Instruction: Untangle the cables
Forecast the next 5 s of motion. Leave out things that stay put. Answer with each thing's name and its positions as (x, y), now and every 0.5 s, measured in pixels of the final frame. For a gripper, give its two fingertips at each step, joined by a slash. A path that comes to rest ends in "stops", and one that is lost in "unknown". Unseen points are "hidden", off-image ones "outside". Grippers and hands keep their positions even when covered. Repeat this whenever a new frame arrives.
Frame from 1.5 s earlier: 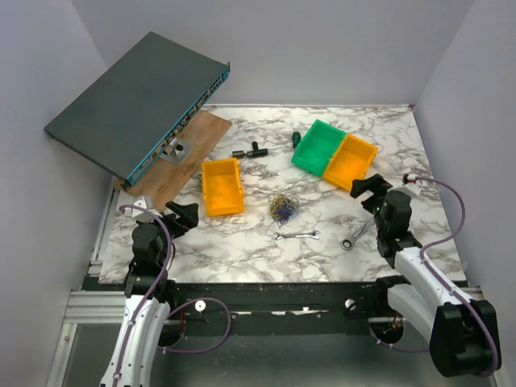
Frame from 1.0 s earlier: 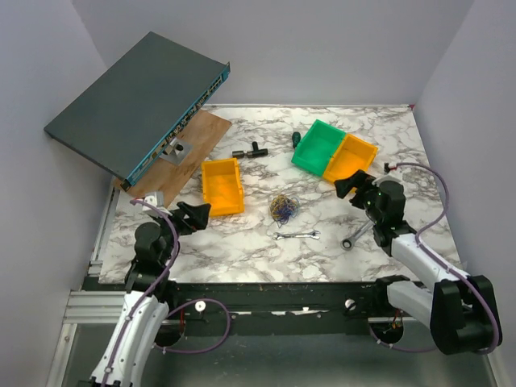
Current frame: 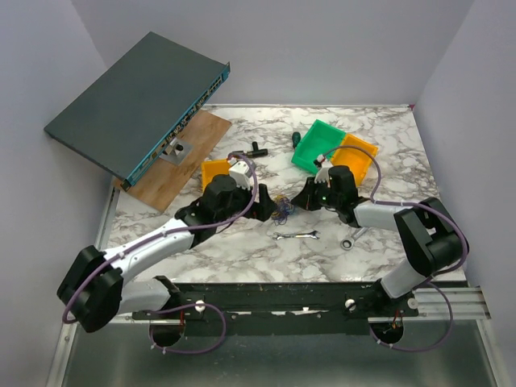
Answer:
black cable: (281, 209) (276, 207) (270, 205) (266, 203) (274, 209) (273, 209) (260, 201) (248, 197) (198, 200) (210, 185) (215, 183)
black cable: (282, 210) (277, 207) (272, 204) (268, 202) (276, 210) (285, 210) (320, 198) (327, 200) (338, 209) (338, 208) (330, 207)
blue cable: (283, 210) (279, 207) (275, 204) (272, 201) (278, 210) (286, 211) (321, 200) (328, 202) (338, 211) (338, 211) (329, 210)
yellow cable: (280, 206) (274, 204) (268, 202) (263, 201) (272, 207) (282, 206) (321, 192) (328, 194) (341, 202) (340, 199) (331, 197)
robot's left gripper: (255, 197)/(277, 205) (266, 201)/(283, 206) (272, 204)/(273, 204) (255, 200)/(255, 200) (272, 203)/(272, 203) (262, 202)/(262, 202) (240, 194)/(240, 194) (234, 192)/(234, 192) (185, 182)/(185, 182) (198, 169)/(198, 169) (210, 169)/(210, 169)
robot's right gripper: (292, 201)/(292, 201) (294, 197)/(294, 197) (302, 193)/(302, 193) (328, 185)/(334, 186) (286, 206)/(296, 199) (299, 193)/(299, 193) (336, 188)/(336, 188) (346, 189)/(347, 190) (370, 201)/(371, 203) (357, 194)/(358, 194) (346, 190)/(346, 190)

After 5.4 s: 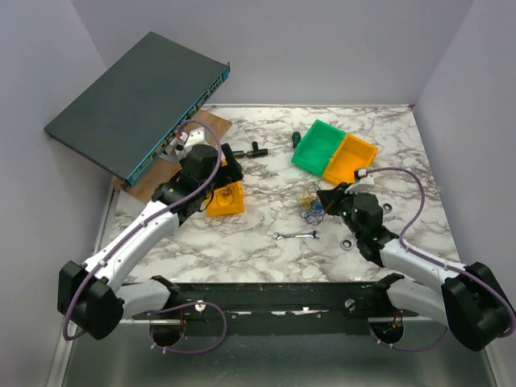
black cable: (312, 207) (297, 220) (298, 219) (281, 217) (271, 214) (272, 213) (284, 195) (272, 196) (263, 196) (257, 197) (249, 187)
blue cable: (314, 210) (301, 223) (301, 223) (281, 221) (272, 217) (275, 215) (309, 197) (320, 205) (324, 217) (314, 221) (315, 222)
yellow cable: (308, 202) (296, 214) (299, 215) (281, 212) (273, 208) (274, 207) (296, 197) (316, 202) (324, 207) (312, 211) (312, 211)
robot's left gripper: (212, 175)/(238, 166) (253, 194)/(274, 199) (284, 203)/(296, 208) (273, 202)/(273, 202) (268, 193)/(268, 193) (269, 195)/(269, 195) (244, 189)/(245, 189) (223, 185)/(223, 185) (183, 187)/(184, 187) (204, 179)/(204, 179) (202, 159)/(202, 159)
robot's right gripper: (319, 190)/(320, 191) (301, 194)/(314, 192) (307, 189)/(321, 188) (297, 199)/(310, 196) (285, 206)/(294, 202) (285, 205)/(285, 205) (354, 190)/(354, 190) (373, 199)/(373, 199) (378, 205)/(379, 205) (312, 194)/(331, 194) (302, 195)/(321, 196)

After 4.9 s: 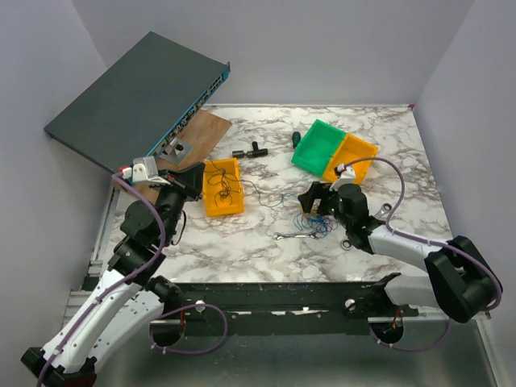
black cable: (250, 189) (244, 182) (228, 174) (212, 165) (210, 159) (222, 168) (224, 187) (224, 187) (224, 187) (224, 187) hidden
blue cable: (314, 222) (318, 223) (322, 220) (325, 218) (327, 217) (327, 217) (327, 217) (327, 217) (327, 217) (308, 218) (290, 219)
yellow cable: (311, 211) (316, 209) (323, 208) (329, 206) (333, 206) (333, 206) (333, 206) (333, 206) (333, 206) (310, 205) (290, 204)
robot's left gripper: (202, 162)/(203, 162) (176, 157)/(176, 157) (149, 170)/(149, 170) (165, 158)/(165, 158) (195, 138)/(196, 138) (211, 143)/(211, 143) (210, 167)/(210, 167) (216, 179)/(229, 177) (216, 173)/(244, 172) (255, 194)/(275, 205) (261, 194)/(279, 204)
robot's right gripper: (300, 196)/(321, 195) (332, 197)/(332, 197) (365, 199)/(366, 199) (351, 190)/(369, 204) (346, 187)/(365, 199) (346, 186)/(366, 199) (345, 186)/(365, 198) (344, 187)/(364, 199) (340, 180)/(362, 195) (325, 211)/(341, 219) (285, 197)/(302, 203)

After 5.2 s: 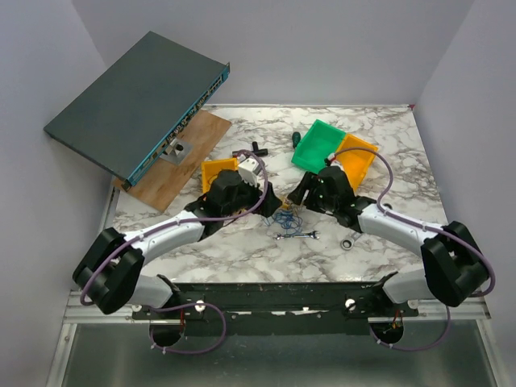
blue cable: (285, 219) (283, 218) (289, 219) (316, 215) (332, 213) (331, 213) (321, 211) (293, 206) (285, 217) (279, 221) (276, 217)
yellow cable: (285, 205) (288, 207) (291, 207) (321, 200) (339, 197) (338, 199) (326, 196) (298, 192) (283, 196) (279, 200) (283, 197)
robot's left gripper: (264, 193)/(282, 201) (277, 197)/(288, 201) (284, 205)/(284, 205) (257, 191)/(257, 191) (240, 186)/(240, 186) (252, 188)/(254, 188) (258, 192)/(260, 193) (262, 191)/(277, 202) (266, 192)/(281, 206) (274, 194)/(282, 200) (273, 187)/(274, 187)
robot's right gripper: (290, 196)/(304, 201) (296, 203)/(306, 206) (307, 203)/(307, 203) (338, 195)/(338, 195) (337, 197)/(358, 207) (333, 197)/(351, 203) (349, 195)/(349, 195) (314, 180)/(314, 180) (294, 185)/(294, 185) (281, 193)/(281, 193) (318, 174)/(318, 174)

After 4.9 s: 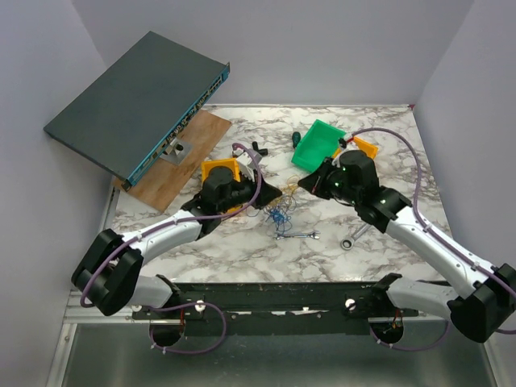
blue cable: (279, 218) (265, 212) (265, 210) (265, 210) (264, 210) (264, 210) (264, 210) (264, 211) (269, 212) (281, 216) (285, 222)
yellow cable: (282, 198) (284, 192) (284, 190) (265, 205) (254, 210) (252, 210) (252, 210) (265, 202) (288, 189) (317, 192) (301, 211)
robot's left gripper: (279, 190)/(279, 190) (249, 189)/(249, 189) (237, 192)/(237, 192) (239, 190)/(239, 190) (245, 187)/(245, 187) (245, 187)/(245, 187) (245, 187)/(245, 187) (235, 184)/(235, 184) (233, 183)/(233, 183) (229, 184)/(229, 184) (225, 191)/(227, 191)
robot's right gripper: (303, 181)/(303, 181) (374, 160)/(374, 160) (408, 135)/(408, 135) (363, 155)/(363, 155) (311, 199)/(335, 202) (289, 208)/(310, 218) (291, 205)/(301, 216) (323, 192)/(324, 192) (390, 170)/(391, 170) (435, 161)/(435, 161) (356, 157)/(356, 157)

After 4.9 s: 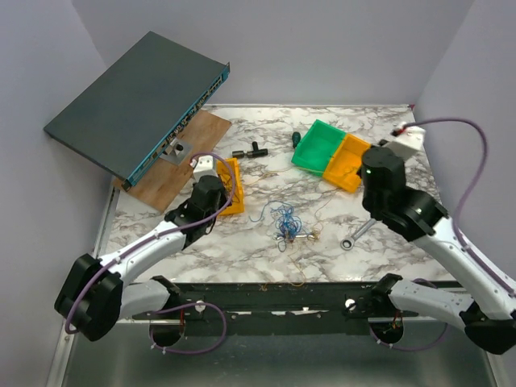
yellow cable: (302, 211) (298, 211) (293, 211) (292, 211) (292, 212) (290, 213) (287, 214) (284, 217) stops
robot's left gripper: (224, 189)/(224, 189) (237, 187)/(257, 192) (274, 198)/(284, 208) (294, 192)/(304, 199) (279, 207)/(279, 207) (238, 217)/(238, 217) (234, 218)/(234, 218) (234, 209)/(234, 209) stops
robot's right gripper: (374, 153)/(375, 153) (326, 137)/(326, 137) (305, 143)/(305, 143) (301, 145)/(301, 145) (344, 145)/(344, 145) (407, 153)/(407, 154) (400, 151)/(407, 154) (303, 192)/(325, 188) (274, 200)/(288, 189) (267, 206)/(278, 191) (256, 203)/(260, 196)

